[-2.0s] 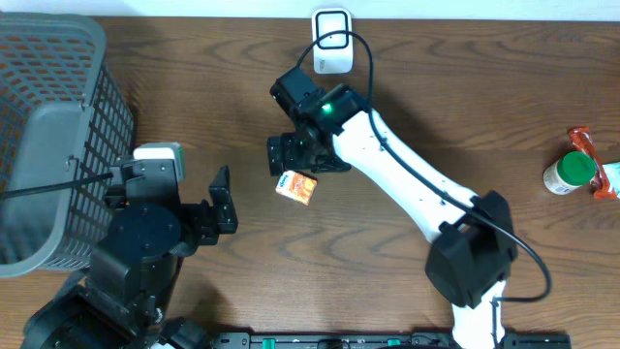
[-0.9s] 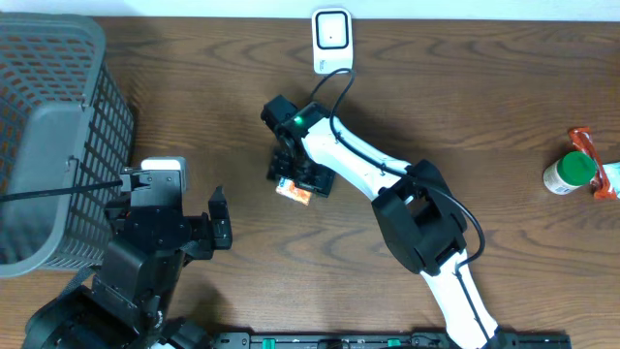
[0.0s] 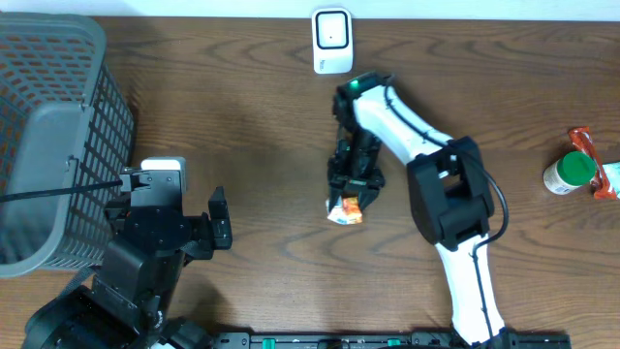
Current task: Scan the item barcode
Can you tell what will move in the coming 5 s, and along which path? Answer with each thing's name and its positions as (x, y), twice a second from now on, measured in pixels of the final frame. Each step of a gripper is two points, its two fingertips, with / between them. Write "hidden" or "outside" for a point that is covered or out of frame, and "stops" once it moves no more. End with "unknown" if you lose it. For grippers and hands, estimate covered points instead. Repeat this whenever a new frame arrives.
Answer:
small orange and white packet: (345, 210) (344, 203) (353, 169) (366, 122) (367, 79) (355, 110) (354, 110) (350, 111) (348, 112) (346, 113) (343, 115)
robot's right gripper: (334, 211)/(354, 215) (342, 211)/(348, 212) (348, 172)/(362, 172) (358, 109)/(378, 107) (352, 33)/(381, 30) (334, 68)/(370, 62) (363, 99)/(376, 97) (382, 108)/(392, 108) (339, 136)/(348, 136) (313, 121)/(354, 113) (320, 122)/(353, 98)

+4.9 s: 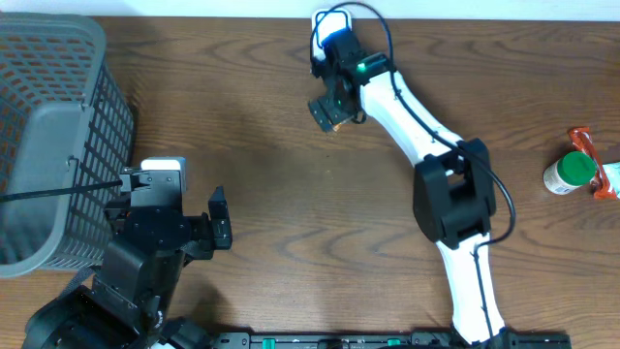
small orange and white packet: (344, 114) (342, 115) (340, 110) (337, 88) hidden hidden hidden hidden hidden (540, 112) (555, 120)
robot's right gripper: (321, 119)/(355, 97) (316, 117)/(346, 91) (328, 110)/(340, 99) (325, 66)/(334, 61) outside (311, 13)/(320, 9) (322, 14)/(331, 10) (330, 27)/(340, 23) (464, 41)/(477, 38) (540, 106)/(552, 105) (539, 96)/(592, 96)

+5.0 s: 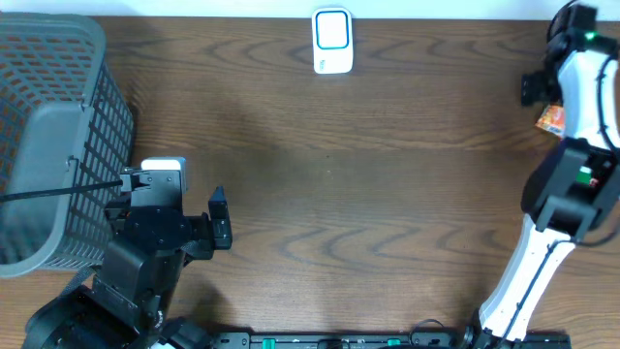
robot's right gripper: (539, 96)/(592, 96) (533, 3)/(606, 5) (555, 2)/outside (588, 112)/outside (591, 281)/outside (551, 333)/outside (519, 258)/(605, 257) (487, 207)/(558, 206) (469, 189)/(531, 188) (452, 196)/(507, 195) (449, 198)/(503, 196)

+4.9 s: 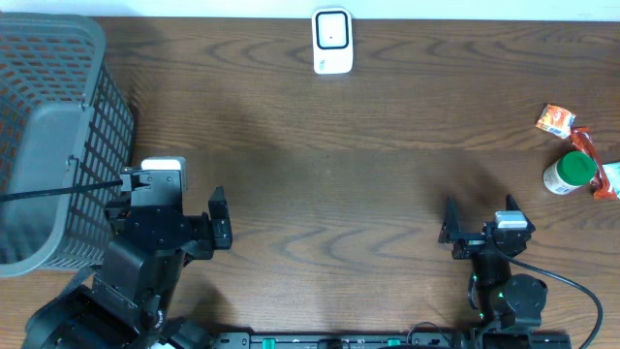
robot's left gripper: (153, 189)/(220, 190) (153, 189)/(220, 190) (153, 189)/(220, 190) (150, 168)/(214, 163) (156, 192)/(211, 189) (166, 199)/(219, 199) (150, 201)/(204, 197) stops

